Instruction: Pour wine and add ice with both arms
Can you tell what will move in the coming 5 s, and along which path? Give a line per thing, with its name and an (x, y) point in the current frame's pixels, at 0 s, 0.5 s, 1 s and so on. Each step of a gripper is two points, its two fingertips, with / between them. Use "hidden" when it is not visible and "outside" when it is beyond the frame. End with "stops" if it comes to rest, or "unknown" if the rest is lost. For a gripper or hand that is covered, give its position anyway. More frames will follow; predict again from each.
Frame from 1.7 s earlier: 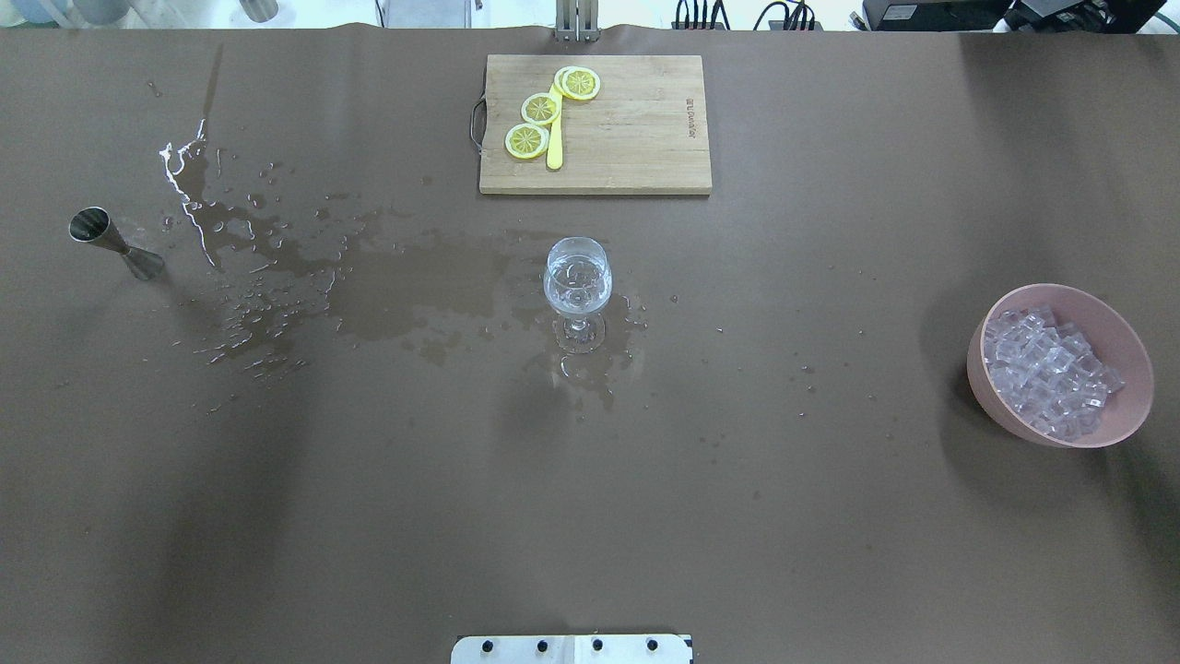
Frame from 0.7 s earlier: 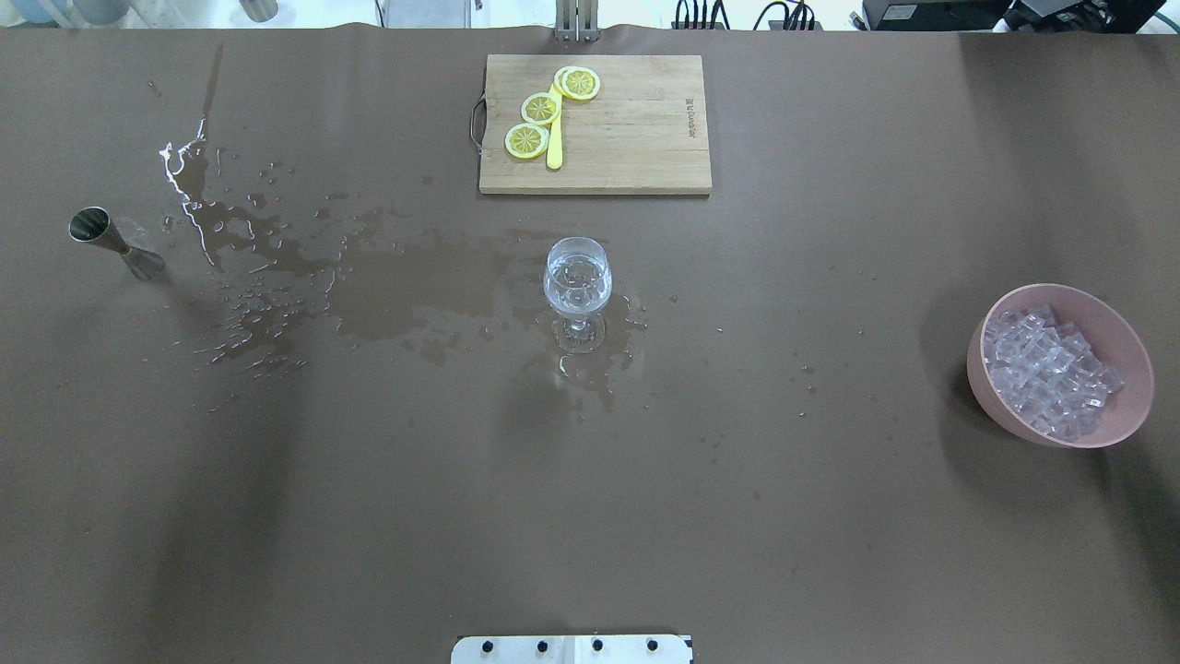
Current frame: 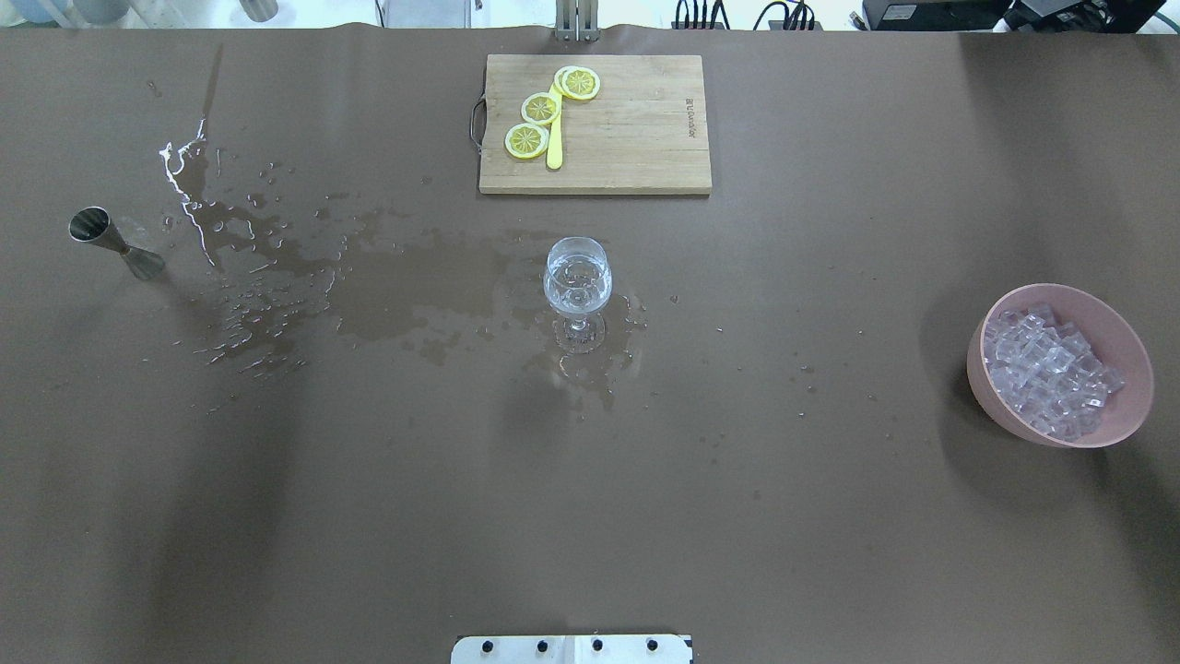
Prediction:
robot's left gripper: outside outside outside outside outside/(6, 218) (19, 211)/(78, 232) (49, 222)/(110, 242) (63, 217)/(126, 236) (78, 224)/(139, 241) (94, 228)/(151, 244) (107, 228)/(156, 242)
robot's right gripper: outside outside (1178, 253)/outside (1158, 262)/outside (1141, 248)/outside (1135, 243)/outside stops

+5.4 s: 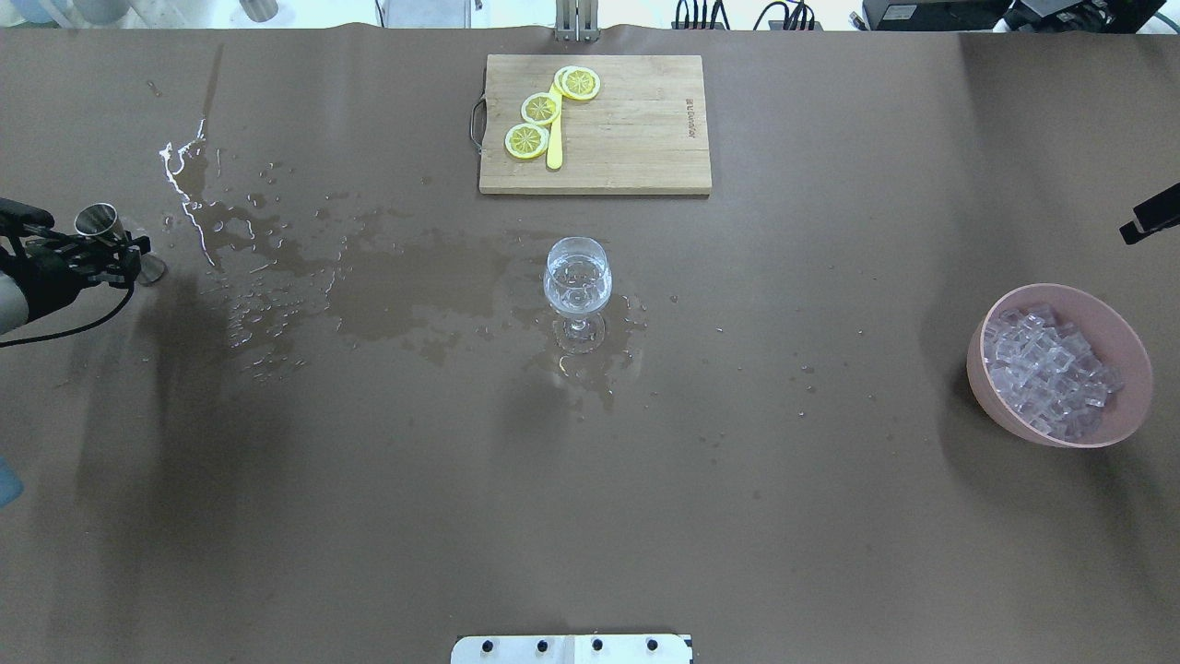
steel jigger: (122, 243) (146, 240) (175, 220) (185, 196) (177, 171) (177, 153) (191, 135) (257, 99) (379, 135) (464, 169) (499, 200)
robot's left gripper: (129, 237)/(156, 245) (164, 241)/(178, 246) (204, 219)/(216, 224) (217, 196)/(229, 203) (200, 167)/(212, 174) (202, 156)/(213, 163) (212, 136)/(223, 145) (280, 98)/(293, 110) (399, 134)/(412, 148) (466, 162)/(478, 178) (493, 180)/(503, 197)

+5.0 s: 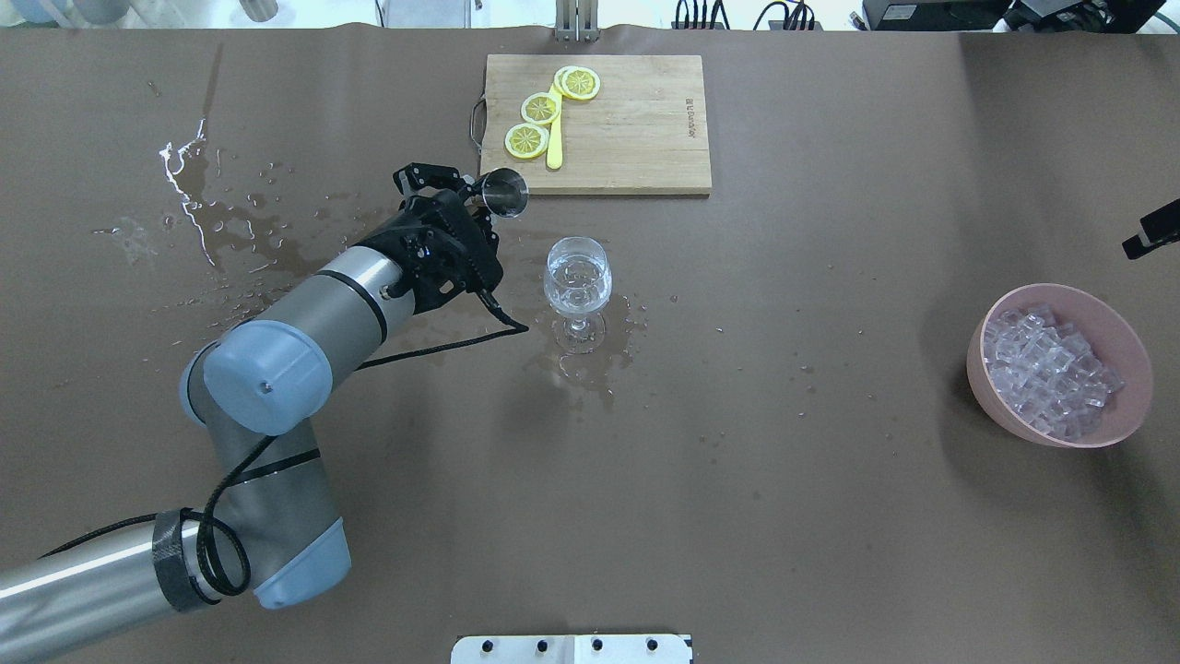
steel jigger: (498, 199) (520, 210) (521, 208) (515, 205) (516, 201) (519, 195) (523, 188) (440, 155) (310, 106) (213, 99) (131, 109)
robot's left gripper: (491, 178)/(501, 195) (520, 191)/(527, 209) (522, 178)/(526, 196) (517, 179)/(519, 196) (516, 179)/(517, 196) (528, 183)/(526, 199) (537, 174)/(535, 190) (442, 102)/(451, 120) (301, 75)/(319, 87) (188, 64)/(207, 68) (139, 107)/(156, 107)
robot's right gripper: (1131, 251)/outside (1132, 251)/outside (1134, 249)/outside (1134, 247)/outside (1134, 248)/outside (1133, 249)/outside (1130, 248)/outside (1130, 243)/outside (1143, 230)/outside (1144, 201)/outside (1134, 181)/outside

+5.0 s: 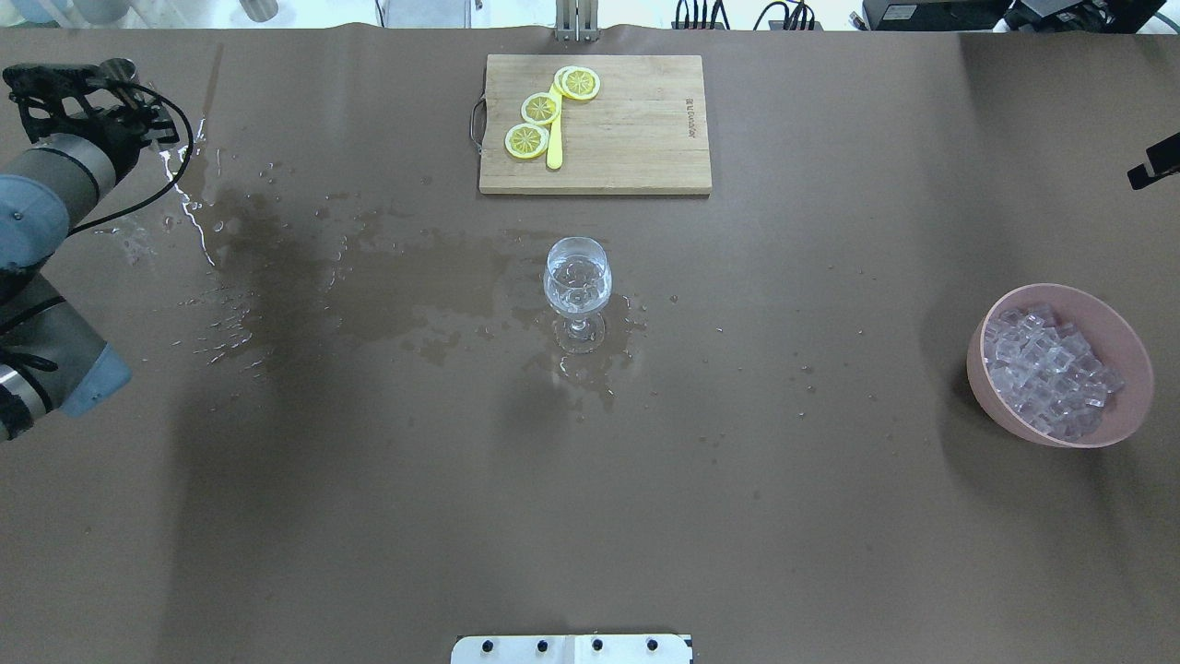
steel jigger: (133, 107) (110, 143) (112, 166) (125, 184) stops
robot's left gripper: (143, 104)/(160, 104) (106, 141)/(122, 141) (125, 165)/(140, 164) (128, 176)/(150, 175) (100, 197)/(164, 197) (34, 248)/(99, 248) outside/(1, 273) outside outside outside/(19, 245) outside
robot's right gripper: (1135, 182)/outside (1128, 175)/outside (1113, 179)/outside (1105, 180)/(1174, 165) (1098, 183)/(1167, 168) (1055, 191)/(1125, 178) (1030, 264)/(1102, 250) (1062, 343)/(1137, 327) (1072, 349)/(1154, 349) (1067, 347)/(1148, 348) (1058, 344)/(1136, 349)

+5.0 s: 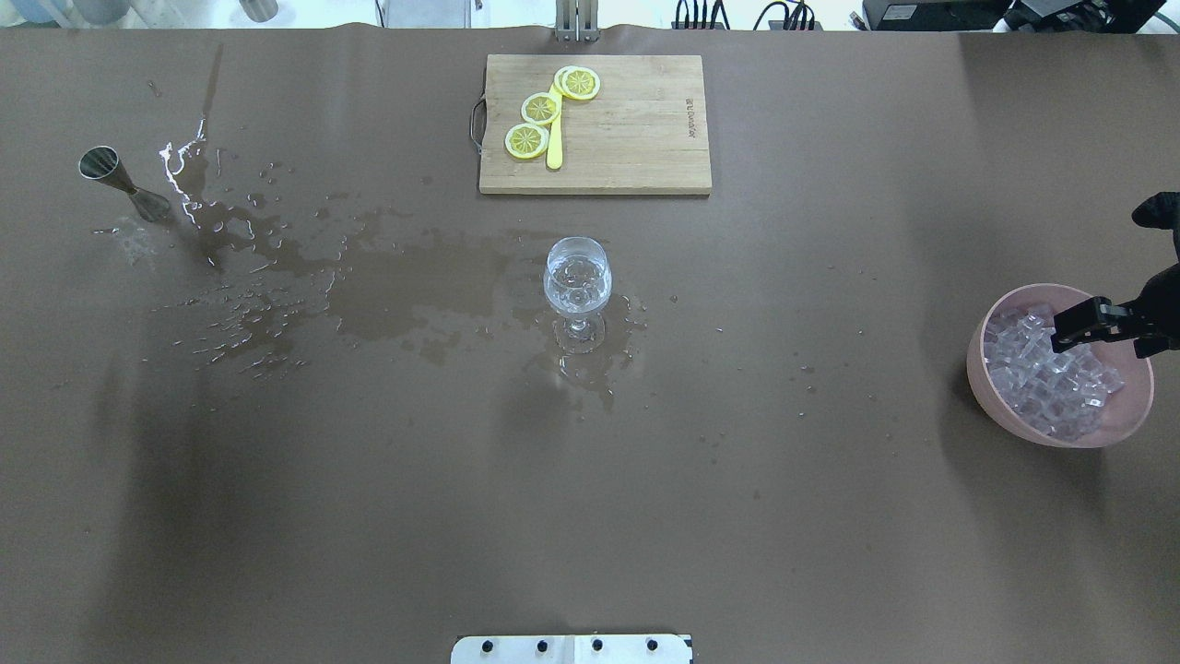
clear ice cube: (1055, 363) (1055, 363) (1055, 363) (1053, 365) (1037, 352) (943, 290) (726, 238) (635, 222) (574, 224) (576, 257) (577, 280)
robot's right gripper: (1059, 344)/(1137, 348) (1043, 340)/(1116, 351) (1035, 344)/(1089, 352) (1046, 351)/(1066, 354) (1031, 341)/(1052, 344) (933, 275)/(953, 278) (731, 224)/(752, 232) (592, 204)/(612, 214) (579, 205)/(604, 218) (581, 198)/(650, 234) (747, 171)/(824, 193)

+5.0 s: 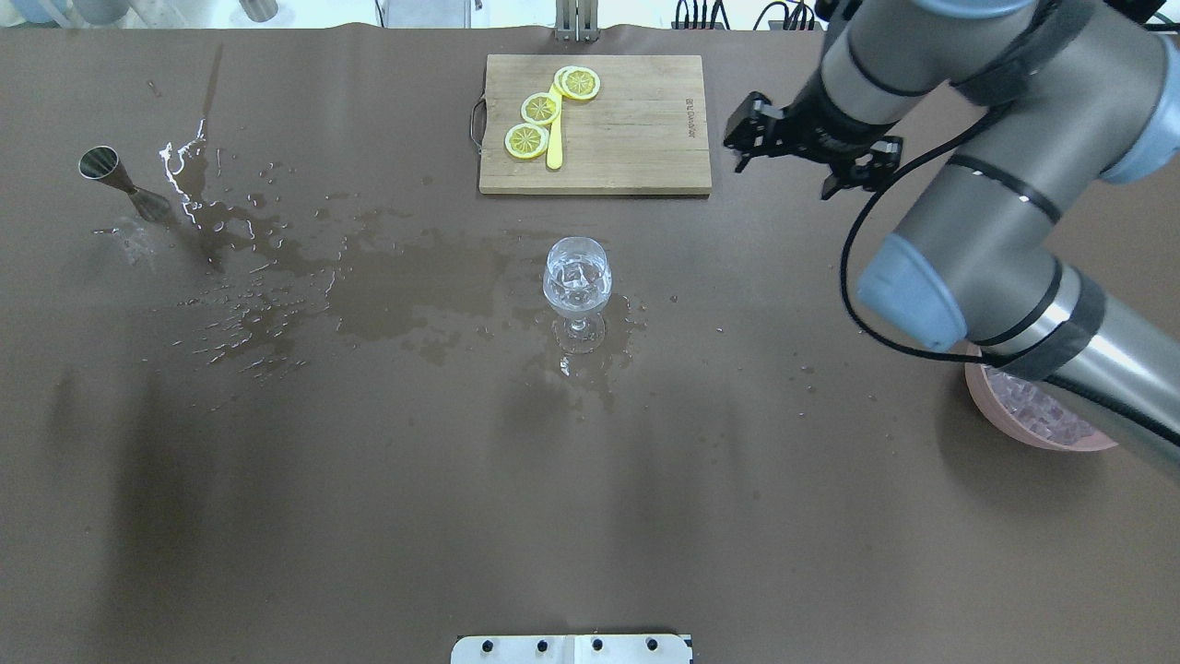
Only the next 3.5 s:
robot's right gripper: (735, 174)/(811, 197) (922, 136)/(1002, 143) (1064, 152)/(1146, 142) outside outside outside outside outside

